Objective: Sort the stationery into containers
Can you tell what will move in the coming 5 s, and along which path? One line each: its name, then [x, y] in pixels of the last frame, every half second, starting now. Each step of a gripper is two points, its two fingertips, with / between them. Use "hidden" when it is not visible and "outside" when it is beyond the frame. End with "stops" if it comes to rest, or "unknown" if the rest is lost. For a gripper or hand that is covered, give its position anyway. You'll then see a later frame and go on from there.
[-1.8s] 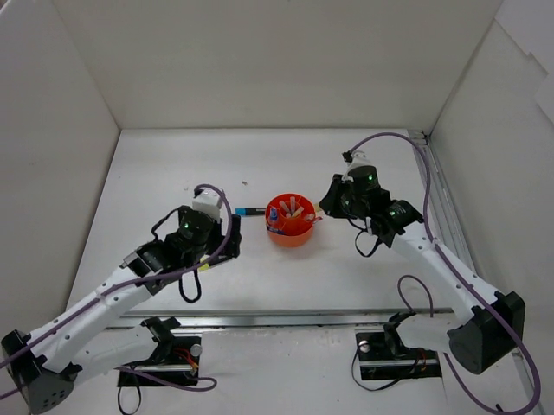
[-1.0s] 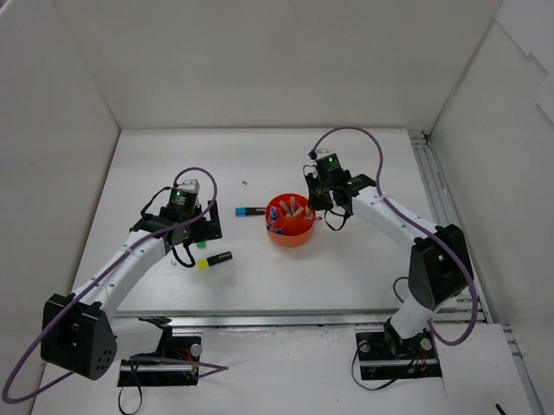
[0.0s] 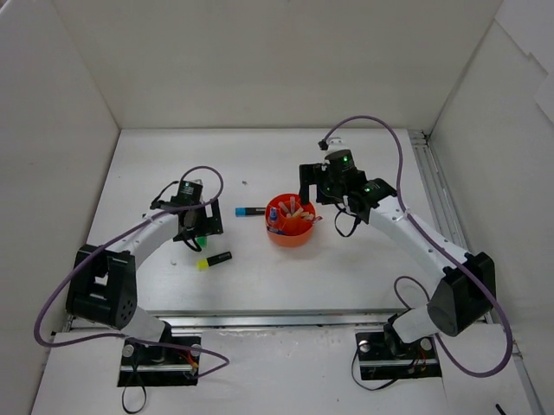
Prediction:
green highlighter: [201, 235] [201, 235] [201, 235] [218, 230] [245, 242] [258, 257] [260, 265] [262, 263] [272, 244] [291, 197] [298, 178]
robot's left gripper: [192, 238]/[219, 233] [191, 239]/[214, 235] [200, 239]/[205, 238] [211, 237]/[216, 236] [251, 248]/[256, 249] [256, 265]/[260, 266] [256, 273]/[260, 274] [257, 268]/[262, 269] [238, 249]/[264, 255] [193, 233]/[223, 230] [188, 242]/[218, 234]
robot's right gripper: [300, 195]/[329, 192] [308, 198]/[338, 196] [314, 197]/[344, 195] [302, 218]/[328, 202] [280, 246]/[289, 214] [269, 266]/[271, 231] [262, 274]/[259, 242] [261, 268]/[261, 264] [262, 255]/[263, 252] [297, 195]/[299, 193] [298, 177]/[300, 175]

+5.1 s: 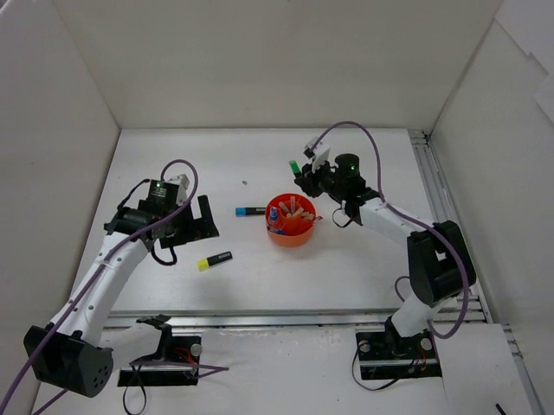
green highlighter: [299, 176] [287, 177] [291, 179] [290, 181] [289, 182] [290, 190] [292, 198] [300, 208] stops
small beige eraser: [304, 214] [304, 213] [304, 216] [304, 218] [303, 218] [303, 226] [302, 234] [298, 238] [294, 239] stops
robot's left gripper: [188, 241]/[218, 234] [192, 239]/[221, 232] [193, 239]/[222, 232] [197, 238]/[225, 231] [197, 239]/[225, 232] [196, 239]/[224, 232] [198, 239]/[225, 232] [198, 239]/[226, 232] [196, 252]/[225, 245] [197, 273]/[223, 259] [194, 280]/[210, 254]
robot's right gripper: [296, 180]/[297, 179] [283, 181]/[285, 179] [286, 183]/[288, 181] [285, 184]/[287, 183] [284, 188]/[285, 187] [284, 195]/[285, 194] [289, 200]/[292, 199] [292, 202]/[297, 199] [298, 203]/[321, 192] [310, 206]/[335, 197] [318, 203]/[345, 195]

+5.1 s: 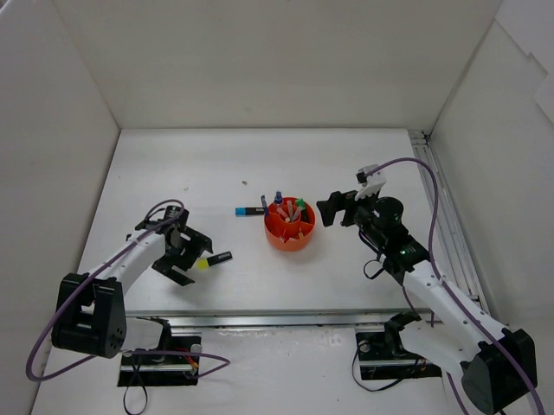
yellow highlighter: [215, 260] [215, 260] [215, 267] [218, 241] [245, 232] [274, 230] hidden hidden hidden [330, 196] [318, 200]
robot's left gripper: [194, 280]/[210, 254] [204, 277]/[213, 254] [209, 268]/[210, 266] [210, 240]/[214, 236] [247, 221]/[252, 223] [267, 236]/[271, 240] [269, 235]/[273, 240] [270, 233]/[274, 237] [260, 218]/[283, 239] [206, 205]/[237, 207] [214, 212]/[243, 211]
robot's right gripper: [318, 202]/[345, 195] [322, 202]/[349, 196] [323, 207]/[350, 199] [309, 223]/[334, 208] [302, 218]/[326, 207] [281, 224]/[300, 218] [273, 233]/[291, 229] [270, 232]/[275, 231] [283, 223]/[285, 222] [330, 193]/[333, 193] [318, 196]/[320, 195]

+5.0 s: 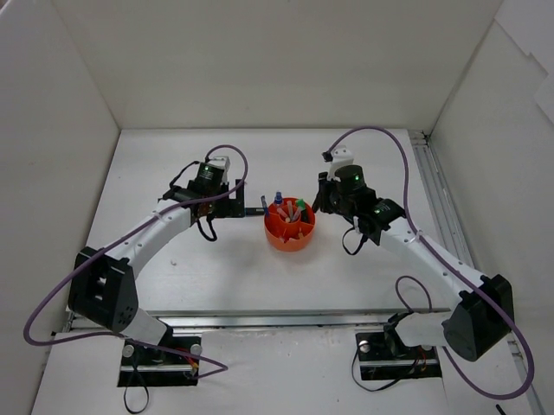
green highlighter: [302, 210] [297, 208] [292, 206] [285, 208] [278, 210] stops
yellow highlighter: [319, 200] [312, 206] [306, 212] [299, 210] [293, 208] stops
blue highlighter: [251, 211] [251, 211] [251, 211] [251, 211] [251, 211] [251, 211] [251, 211] [255, 208] [259, 205] stops
small beige eraser: [293, 239] [297, 238] [301, 236] [303, 228] [305, 218] [304, 216] stops
robot's left gripper: [214, 212]/[243, 212] [218, 213]/[246, 211] [223, 217]/[250, 216] [219, 220]/[245, 211] [234, 232]/[256, 215] [240, 228]/[257, 207] [240, 220]/[251, 204] [240, 214]/[247, 204] [244, 204]/[244, 204] [236, 201]/[245, 191] [255, 193]/[272, 184]
robot's right gripper: [319, 196]/[321, 196] [312, 197]/[315, 196] [307, 202]/[316, 200] [311, 195]/[341, 191] [324, 199]/[354, 197] [328, 199]/[359, 198] [332, 200]/[363, 200] [336, 202]/[367, 202] stops

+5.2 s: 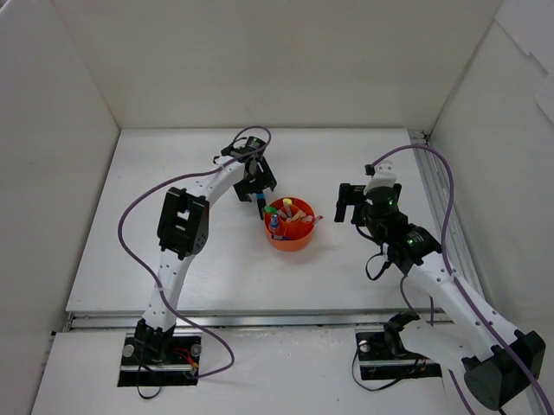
blue highlighter: [261, 205] [261, 205] [259, 202] [264, 173] hidden hidden hidden hidden hidden hidden [275, 210]
robot's left gripper: [254, 200]/[271, 191] [255, 200]/[266, 196] [258, 199]/[262, 197] [260, 163]/[265, 163] [287, 154]/[292, 155] [288, 155]/[293, 155] [275, 170]/[279, 169] [271, 180]/[275, 179] [272, 191]/[277, 188] [270, 197]/[284, 192] [242, 194]/[272, 182]
robot's right gripper: [338, 204]/[370, 204] [339, 203]/[370, 204] [340, 204]/[372, 205] [344, 206]/[376, 206] [346, 209]/[378, 209] stops

